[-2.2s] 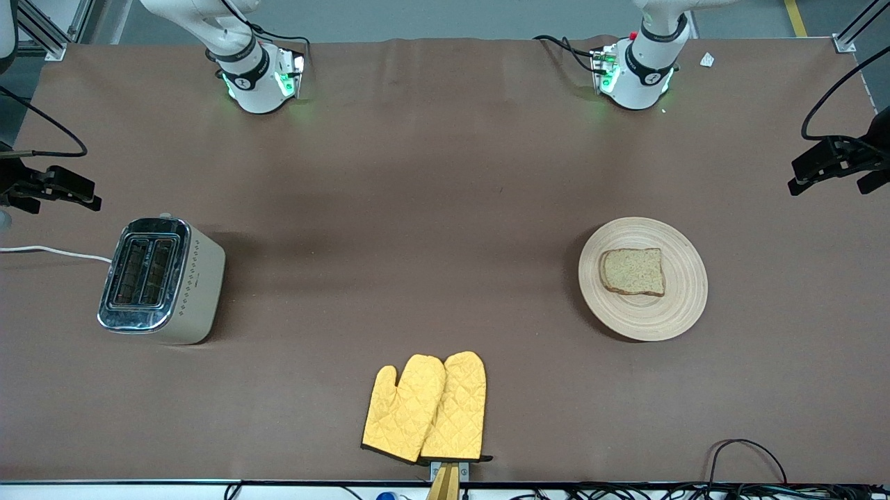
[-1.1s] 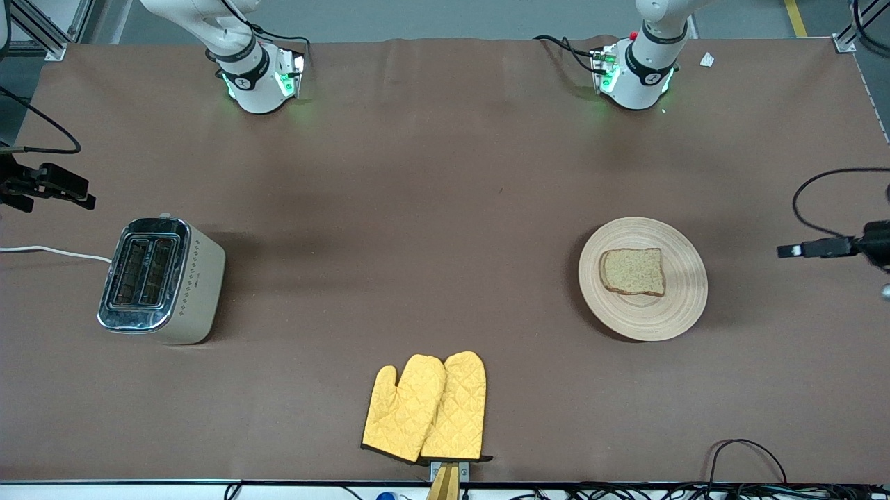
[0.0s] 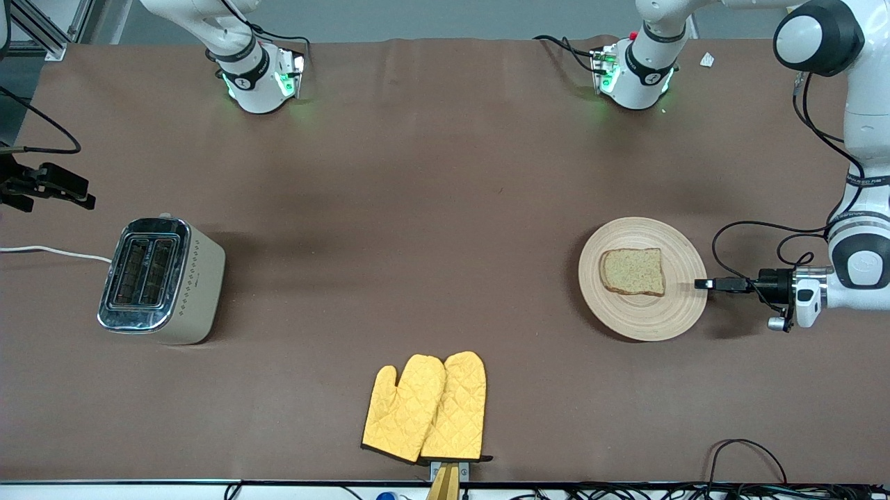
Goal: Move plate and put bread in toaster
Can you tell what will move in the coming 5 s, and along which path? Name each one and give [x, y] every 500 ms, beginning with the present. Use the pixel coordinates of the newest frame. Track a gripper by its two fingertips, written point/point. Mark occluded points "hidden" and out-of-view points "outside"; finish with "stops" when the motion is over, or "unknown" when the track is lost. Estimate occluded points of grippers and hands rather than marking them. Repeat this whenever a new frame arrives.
round wooden plate: [642, 279] [641, 279] [572, 284] [485, 290] [381, 287] [345, 279] stops
slice of bread: [633, 272] [631, 272] [563, 276] [476, 282] [373, 279] [339, 272] stops
robot's left gripper: [696, 284]/[702, 286] [696, 284]/[697, 285] [679, 280]/[679, 281] [543, 298]/[544, 299] [416, 279]/[418, 279] [402, 280]/[408, 281] [480, 307]/[500, 312] [611, 299]/[639, 311] [716, 260]/[765, 269] [764, 219]/[819, 217] [781, 199]/[838, 195]
robot's right gripper: [34, 207]/[92, 204] [34, 207]/[92, 204] [34, 207]/[92, 204] [35, 207]/[92, 205] [115, 242]/[165, 243] [217, 266]/[259, 268] [285, 272]/[323, 271] [297, 278]/[326, 279] [299, 278]/[320, 279] [302, 277]/[321, 278] [313, 277]/[319, 277]

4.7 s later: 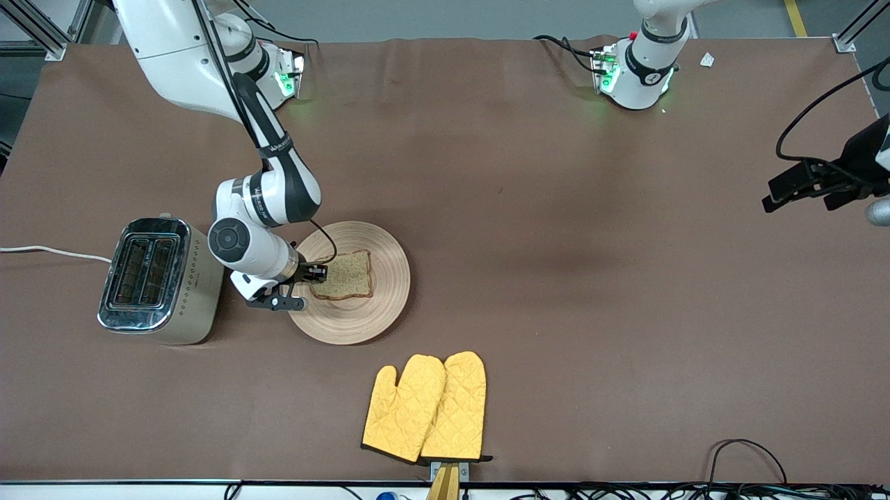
slice of bread: [341, 275] [341, 275] [295, 266] [216, 263] [136, 261] [102, 262] [116, 260] [136, 259] [141, 255] [135, 249] [143, 245]
robot's left gripper: [767, 207]/[824, 206] [779, 196]/[837, 192] [770, 180]/[830, 177] stops
robot's right gripper: [303, 277]/[321, 278] [314, 276]/[318, 276] [268, 266]/[273, 266] [159, 260]/[165, 260] [91, 262]/[97, 263] [79, 268]/[85, 269] [88, 267]/[94, 269] [124, 256]/[129, 257] [128, 250]/[133, 251] [121, 240]/[125, 241] [130, 236]/[134, 236]

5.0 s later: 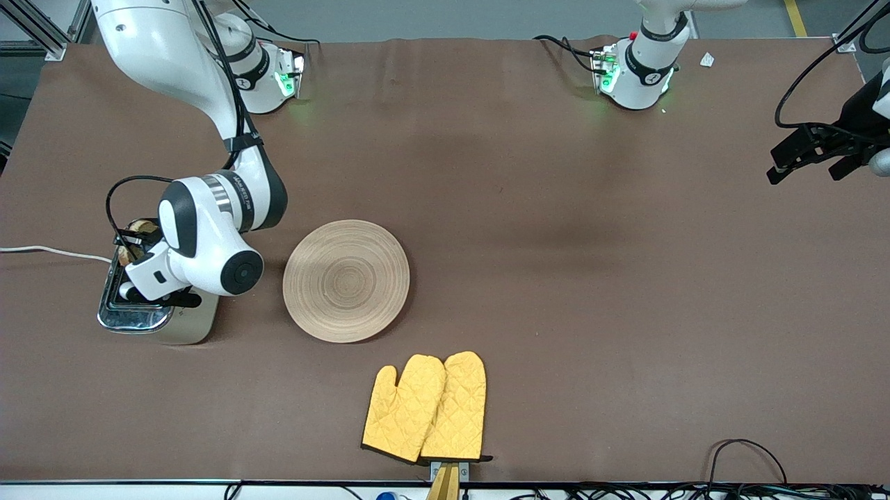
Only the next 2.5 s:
slice of bread: [143, 244] [145, 256] [147, 268] hidden [147, 274] [147, 274]
robot's right gripper: [129, 236]/[134, 237] [131, 236]/[133, 236] [127, 260]/[133, 261] [128, 269]/[173, 280] [44, 209]/[103, 230] [11, 190]/[64, 199]

